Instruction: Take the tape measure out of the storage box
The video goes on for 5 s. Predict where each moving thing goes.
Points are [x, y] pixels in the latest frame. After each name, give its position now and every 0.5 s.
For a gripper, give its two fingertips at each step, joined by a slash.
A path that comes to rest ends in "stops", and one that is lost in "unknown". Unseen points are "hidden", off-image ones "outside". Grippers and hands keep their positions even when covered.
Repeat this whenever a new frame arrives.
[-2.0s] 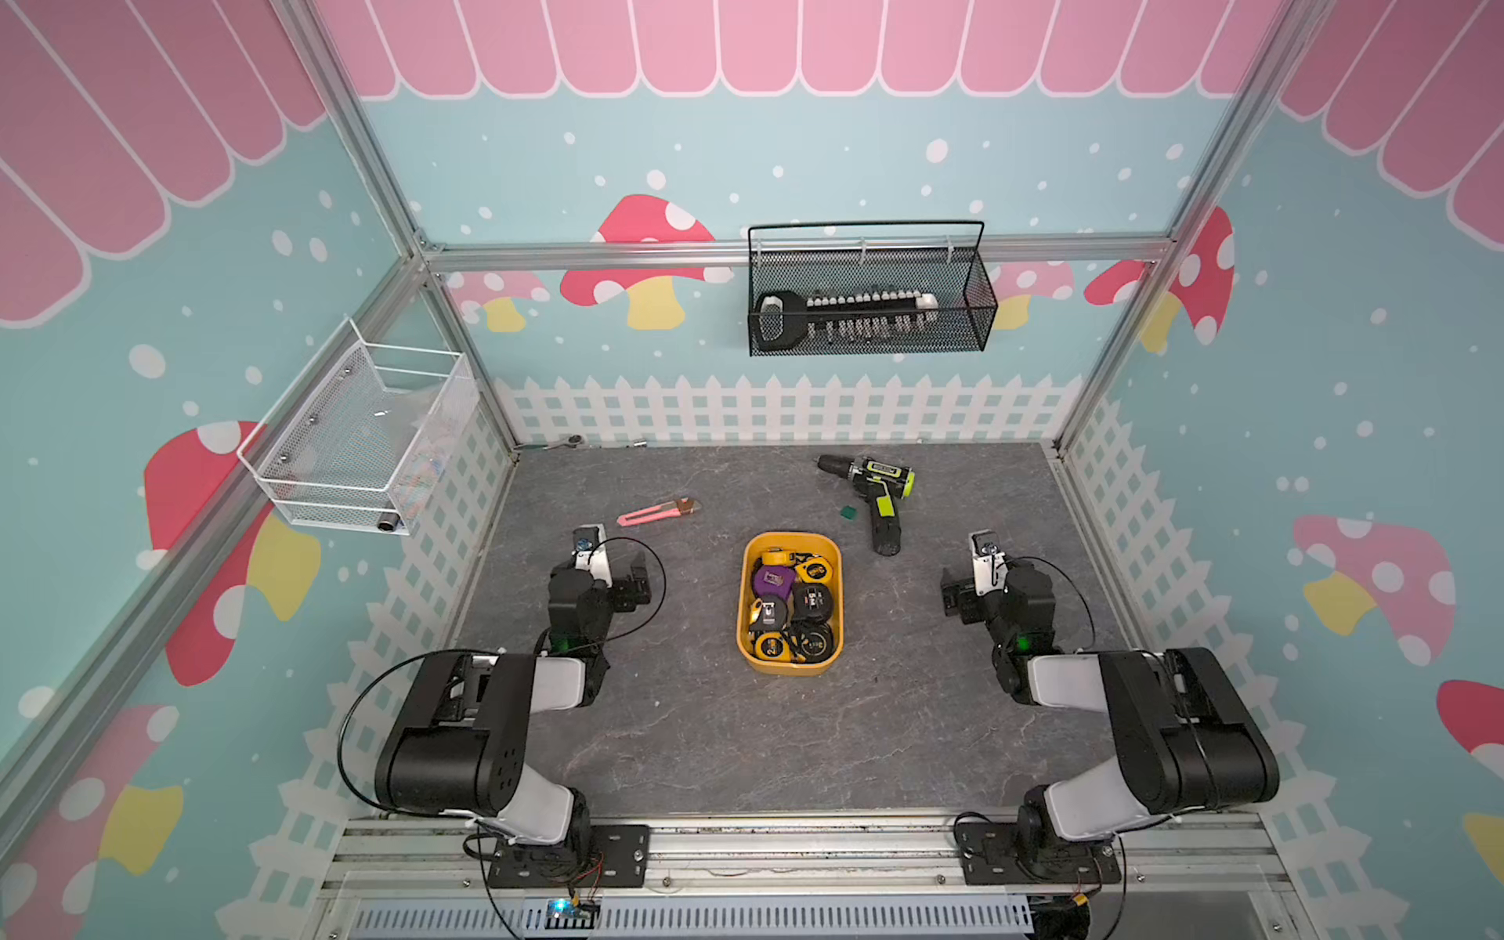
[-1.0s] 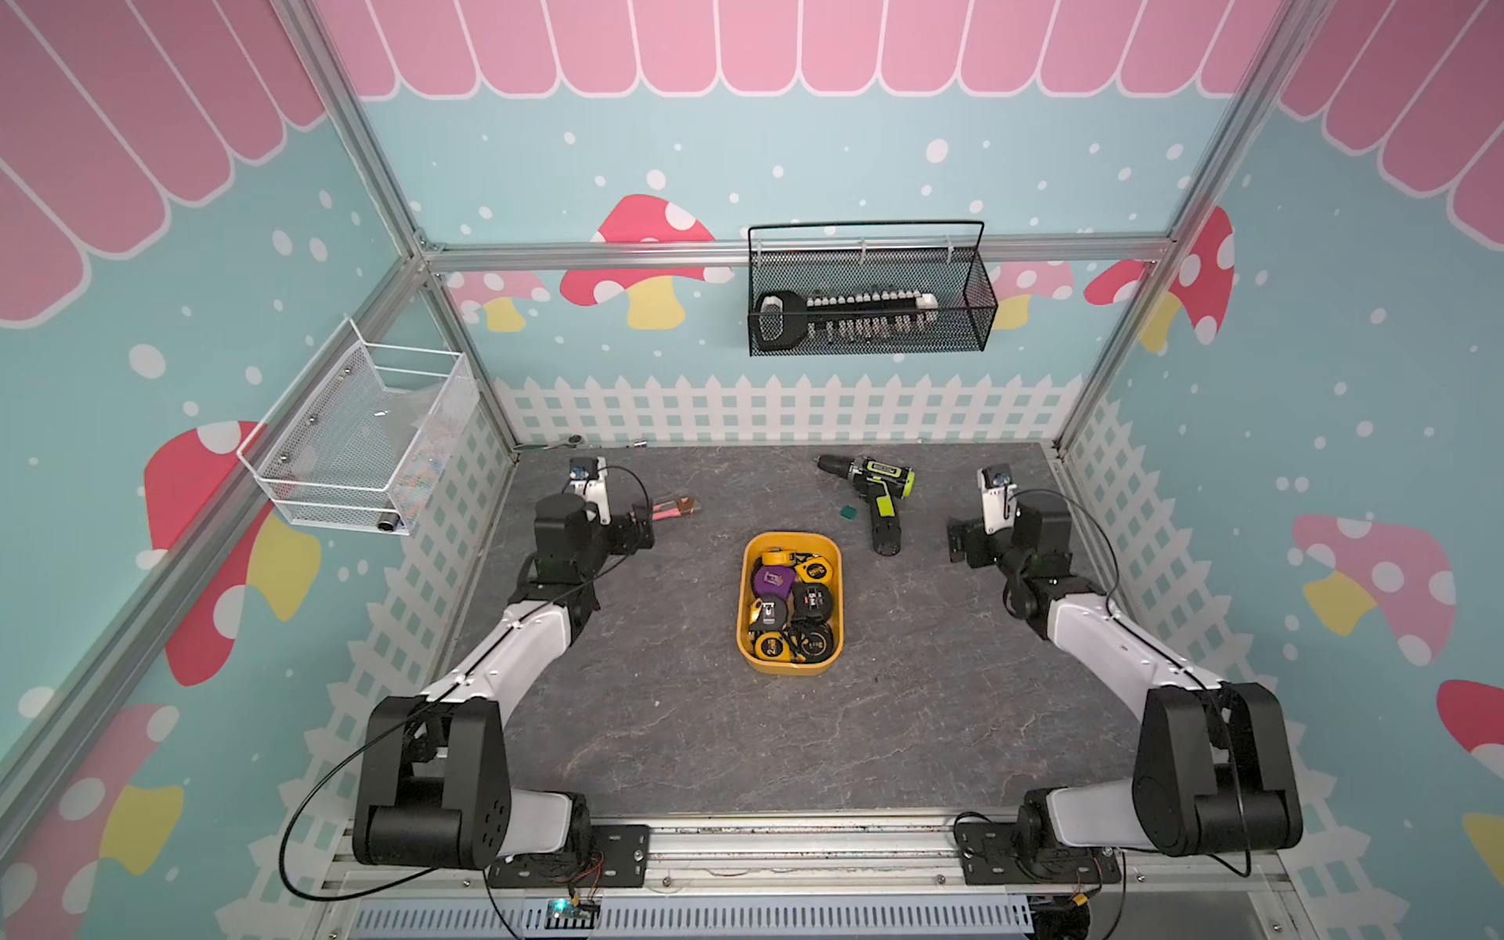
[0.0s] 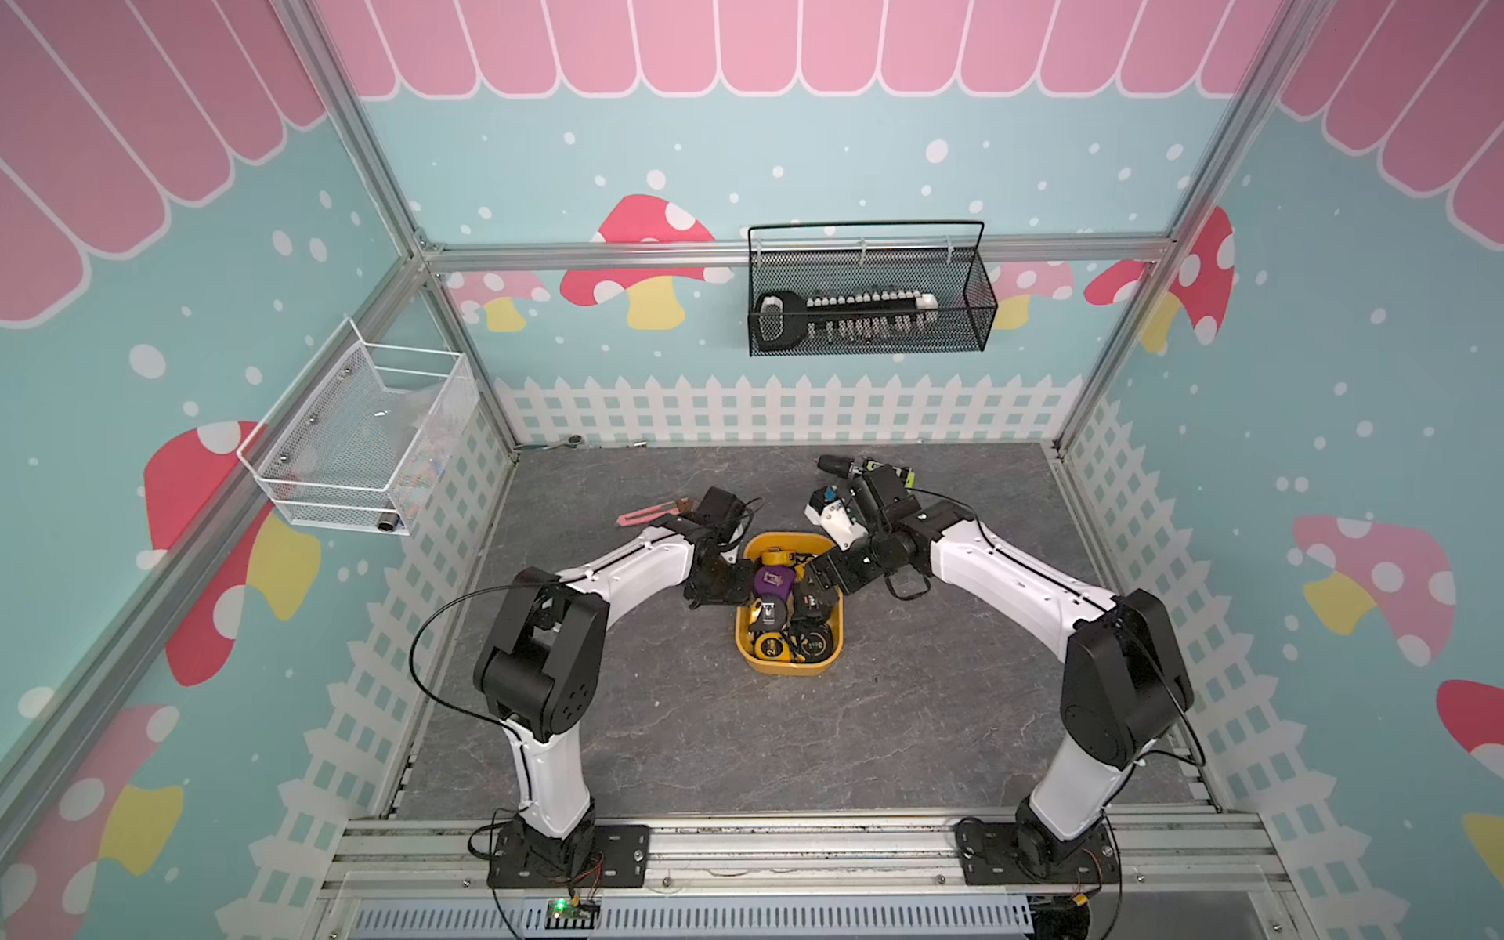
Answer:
black and grey tape measure: [768, 613] [745, 613] [745, 613] [745, 613] [745, 613] [745, 613] [745, 616] [747, 618] [854, 586] [947, 601] [959, 622]
robot's left gripper: [726, 597]/[748, 598] [687, 598]/[732, 590] [608, 545]/[660, 519] [597, 562]/[649, 537] [595, 562]/[649, 539] [599, 561]/[653, 540] [600, 561]/[654, 541] [604, 561]/[658, 543] [682, 539]/[737, 541] [753, 570]/[804, 591] [759, 594]/[807, 619]
robot's right gripper: [804, 587]/[844, 563] [764, 619]/[797, 583] [734, 632]/[763, 589] [726, 631]/[751, 592] [732, 625]/[757, 591] [741, 624]/[764, 590] [737, 629]/[760, 592] [744, 624]/[764, 593] [791, 538]/[823, 517] [946, 601]/[984, 601] [935, 618]/[976, 622]

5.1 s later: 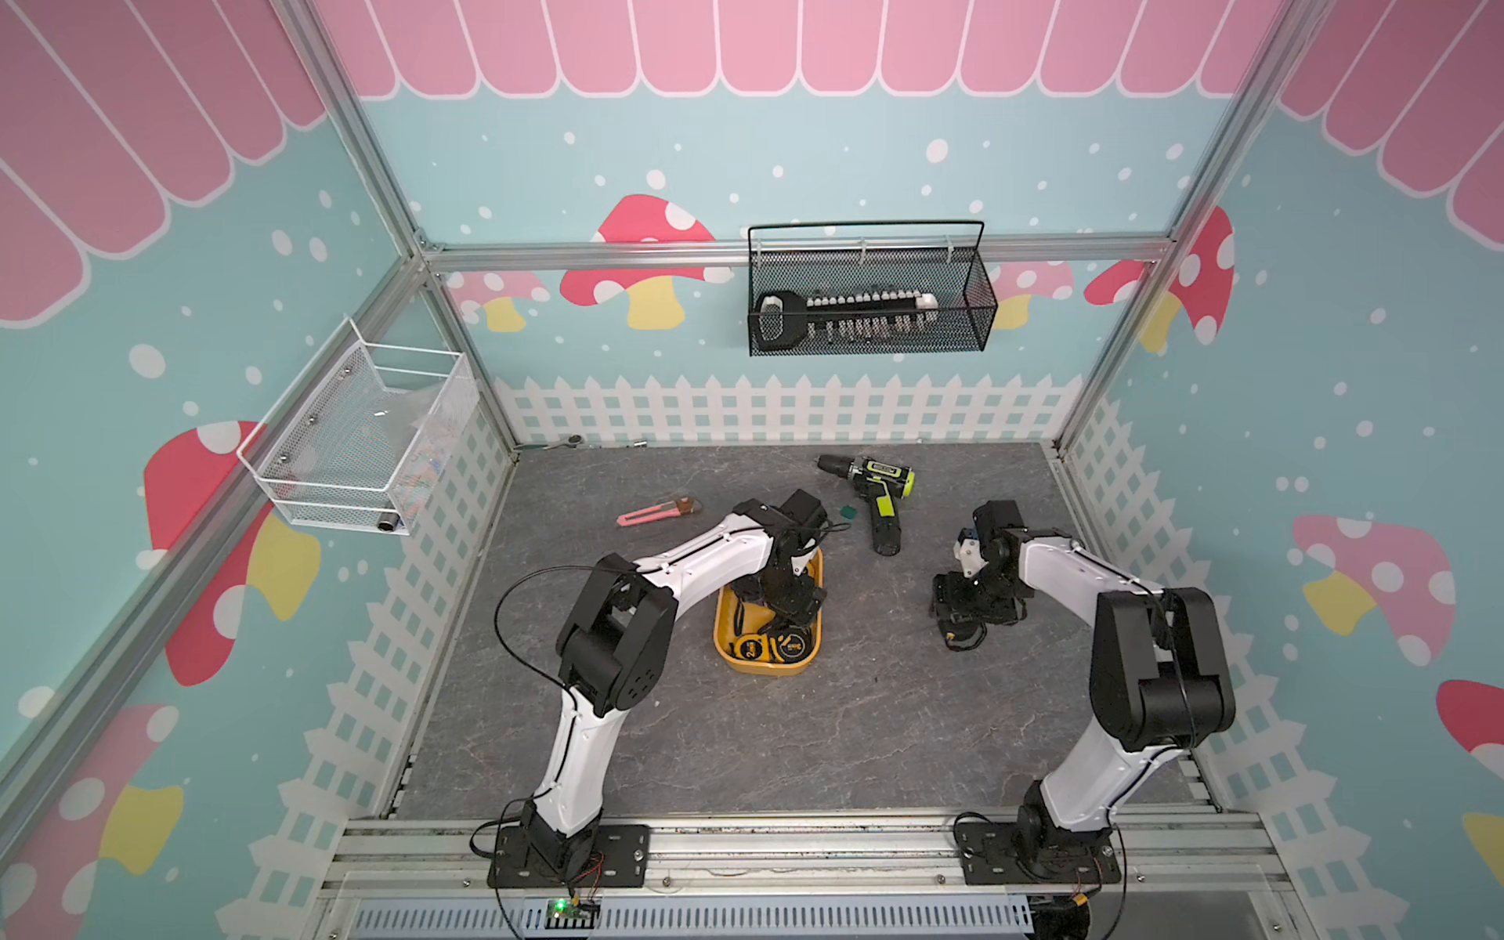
black tape measure: [794, 604] [796, 603] [801, 602] [799, 587] [808, 580] [829, 576] [872, 567] [917, 568] [924, 566] stops
robot's left gripper: [759, 597]/[807, 622] [775, 597]/[811, 616] [780, 608]/[811, 623] [779, 588]/[812, 604] [790, 582]/[822, 599] [790, 582]/[821, 600] [762, 537]/[812, 559] [742, 563]/[791, 583] [746, 554]/[797, 569] [745, 556]/[797, 567] [752, 553]/[786, 559]
robot's right gripper: [933, 613]/[978, 618] [932, 595]/[982, 601] [933, 598]/[983, 605] [895, 587]/[936, 592] [816, 565]/[841, 576] [799, 565]/[809, 575] [884, 546]/[894, 560] [913, 561]/[927, 573] [925, 556]/[950, 575] [956, 535]/[992, 550] [949, 565]/[985, 578]

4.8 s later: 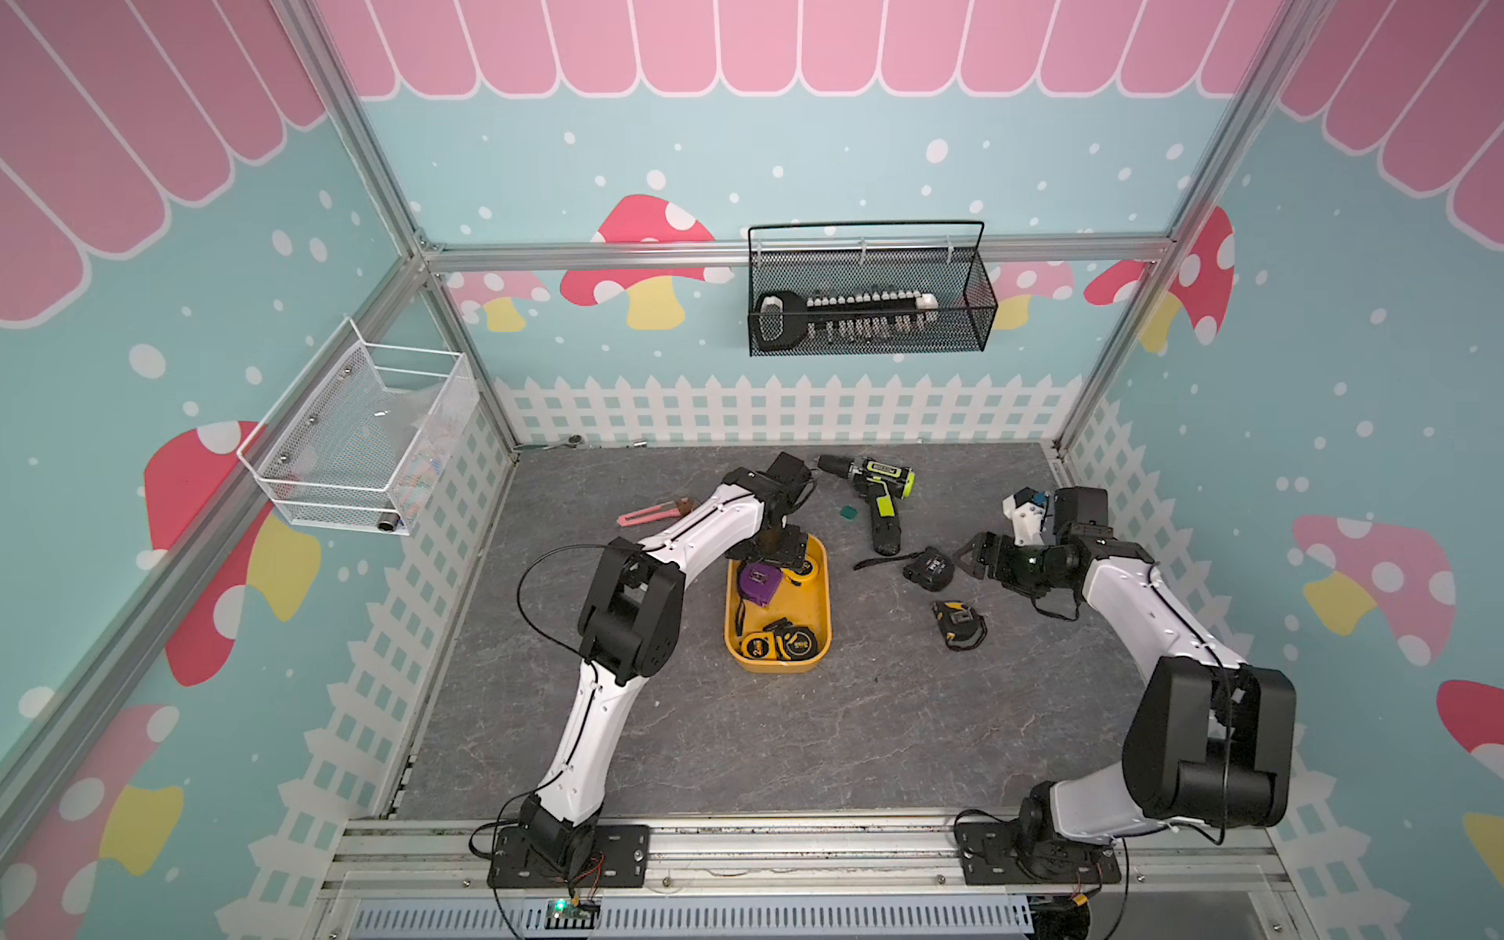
yellow tape measure with long strap: hidden hidden [773, 548] [788, 561] [796, 571] [803, 571] [834, 591] [867, 613] [893, 630] stops
robot's left gripper: [746, 556]/[791, 564] [753, 555]/[783, 560] [759, 546]/[790, 551] [784, 579]/[810, 580] [789, 598]/[814, 597] [777, 585]/[820, 579] [758, 538]/[807, 541] [780, 555]/[826, 579] [774, 555]/[817, 583] [778, 565]/[819, 593] [788, 563]/[823, 588]
robot's right gripper: [954, 558]/[991, 572] [941, 566]/[977, 578] [880, 582]/[909, 582] [814, 597]/[839, 571] [795, 606]/[810, 579] [797, 594]/[804, 581] [870, 607]/[880, 604] [877, 633]/[888, 637] [885, 640]/[898, 649] [903, 610]/[934, 625] [916, 588]/[952, 599]

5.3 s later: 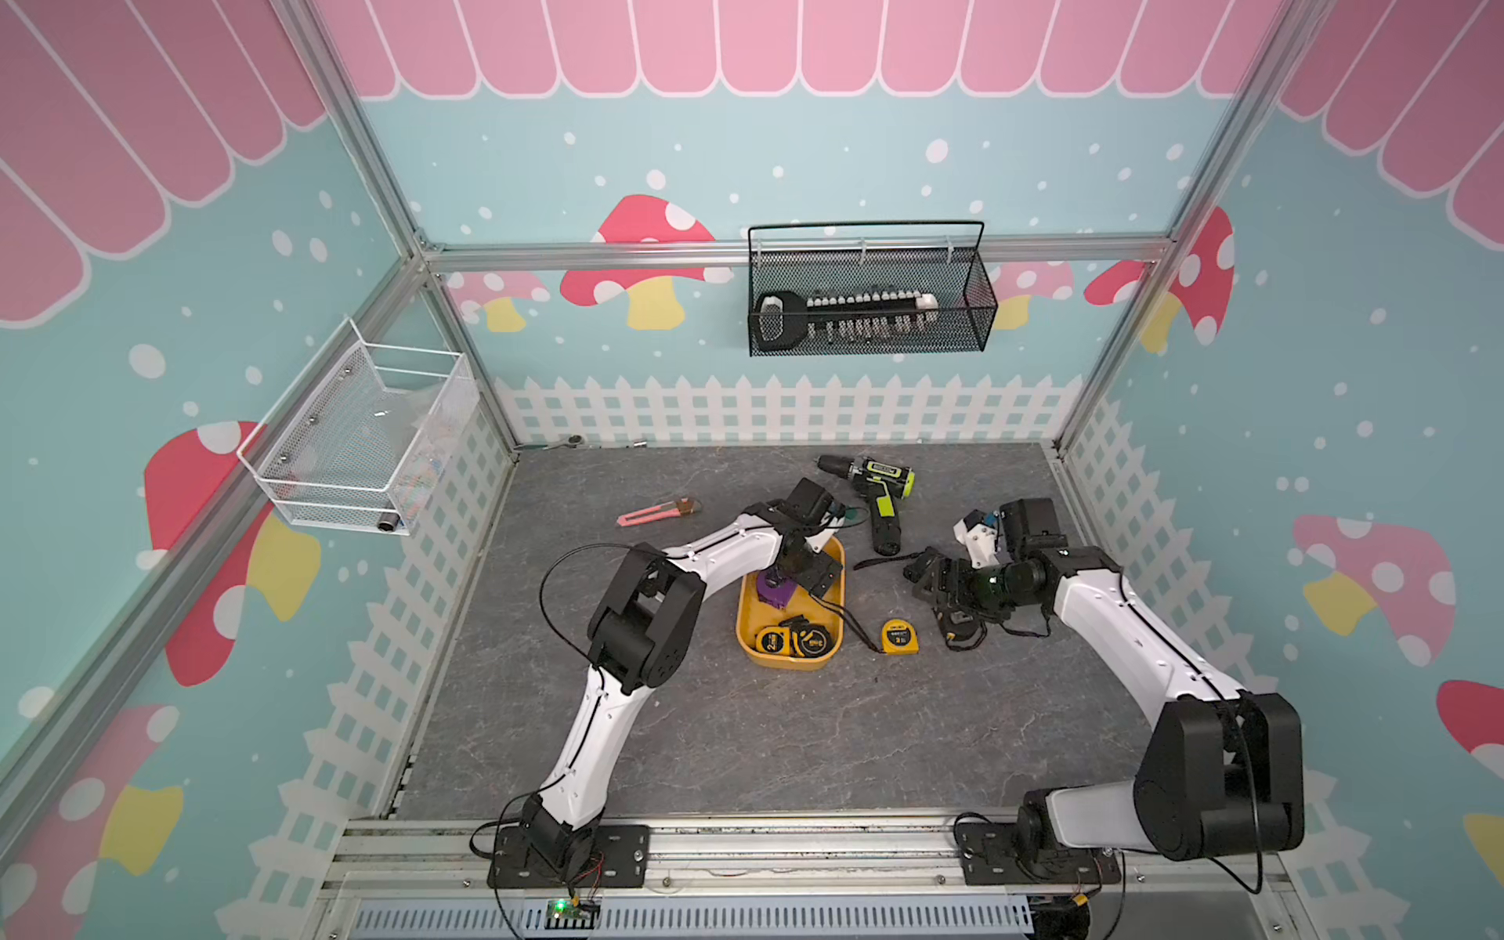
yellow tape measure with black label: hidden hidden [813, 564] [816, 570] [825, 571] [847, 572] [894, 599] stops
robot's left gripper: [793, 559]/[829, 585] [800, 566]/[824, 583] [803, 536]/[829, 552] [800, 567]/[824, 581] [795, 565]/[820, 580] [765, 547]/[811, 572] [747, 569]/[794, 595] [749, 573]/[795, 603] [756, 581]/[799, 612] [762, 589]/[798, 613] [776, 593]/[791, 603]
robot's right gripper: [915, 592]/[951, 603] [911, 595]/[944, 607] [874, 560]/[895, 574] [818, 550]/[833, 563] [806, 556]/[811, 563] [862, 549]/[869, 556] [895, 594]/[905, 599] [892, 590]/[913, 599] [906, 563]/[937, 568] [902, 578]/[931, 584] [899, 583]/[927, 589]

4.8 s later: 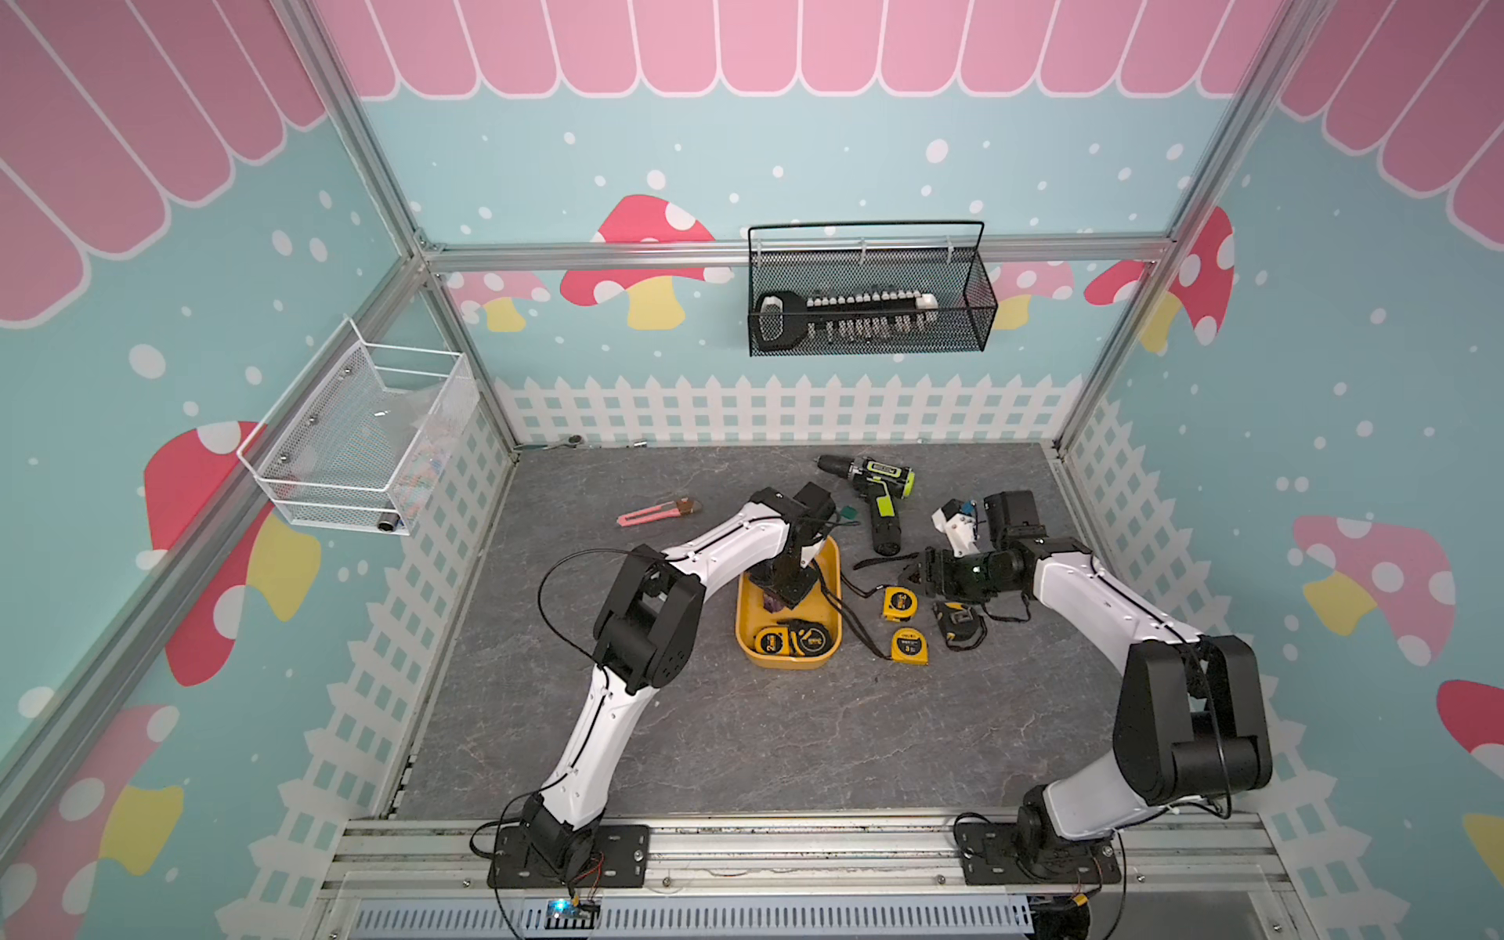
purple tape measure: [778, 595] [783, 571] [799, 559] [812, 576] [813, 580] [838, 577] [912, 593] [1001, 631] [1004, 618] stops
black and yellow tape measure: [811, 639] [811, 639] [811, 639] [811, 639] [811, 639] [811, 639] [811, 639] [811, 639] [810, 636] [798, 626] [788, 611]
yellow tape measure with round label: [771, 639] [771, 639] [771, 639] [771, 639] [771, 639] [771, 639] [771, 639] [771, 639] [770, 638] [756, 627] [745, 620]
robot's left gripper: [772, 591]/[793, 605] [780, 566]/[797, 571] [810, 574]/[822, 571] [832, 593]/[844, 588] [831, 588]/[842, 583] [821, 588]/[854, 576] [764, 545]/[815, 555] [765, 602]/[809, 633] [767, 611]/[809, 647] [744, 596]/[791, 624] [749, 587]/[794, 618]
robot's right gripper: [900, 581]/[929, 587] [882, 594]/[918, 592] [836, 611]/[869, 570] [811, 607]/[840, 559] [807, 595]/[829, 561] [813, 589]/[838, 557] [914, 604]/[953, 595] [980, 625]/[1022, 633] [981, 613]/[1022, 620] [989, 617]/[1036, 627] [992, 599]/[1052, 610]

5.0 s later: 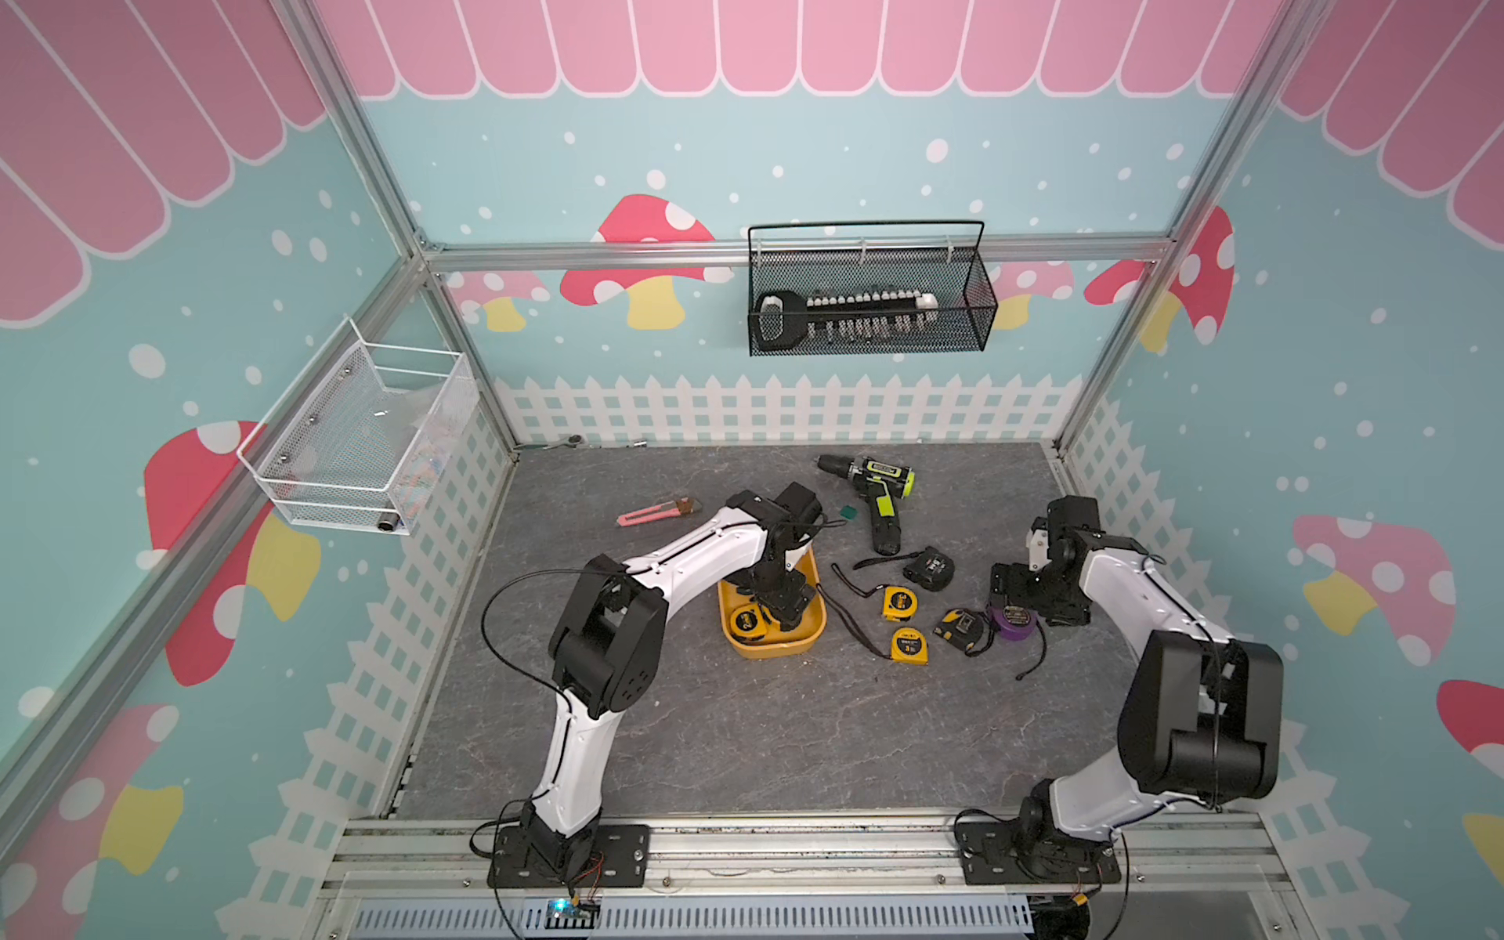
black and yellow tape measure: [787, 611] [796, 611] [785, 587] [768, 550] [793, 558] [843, 562] [893, 565] [922, 590] [937, 617] stops
yellow tape measure with round label: [745, 620] [747, 620] [746, 612] [743, 587] [743, 587] [743, 587] [743, 587] hidden hidden hidden hidden
robot's left gripper: [746, 586]/[792, 616] [762, 601]/[801, 632] [768, 594]/[796, 613] [755, 548]/[789, 550] [777, 572]/[808, 560] [778, 564]/[808, 550] [736, 568]/[791, 567] [727, 593]/[778, 616] [722, 582]/[769, 612] [724, 593]/[769, 625] [742, 583]/[788, 613]
robot's right gripper: [992, 600]/[1051, 612] [990, 611]/[1049, 623] [975, 603]/[1031, 614] [868, 584]/[908, 579] [786, 579]/[816, 571] [778, 559]/[791, 557] [877, 547]/[892, 551] [912, 585]/[927, 593] [934, 605]/[951, 613] [918, 590]/[941, 603] [939, 564]/[976, 573]

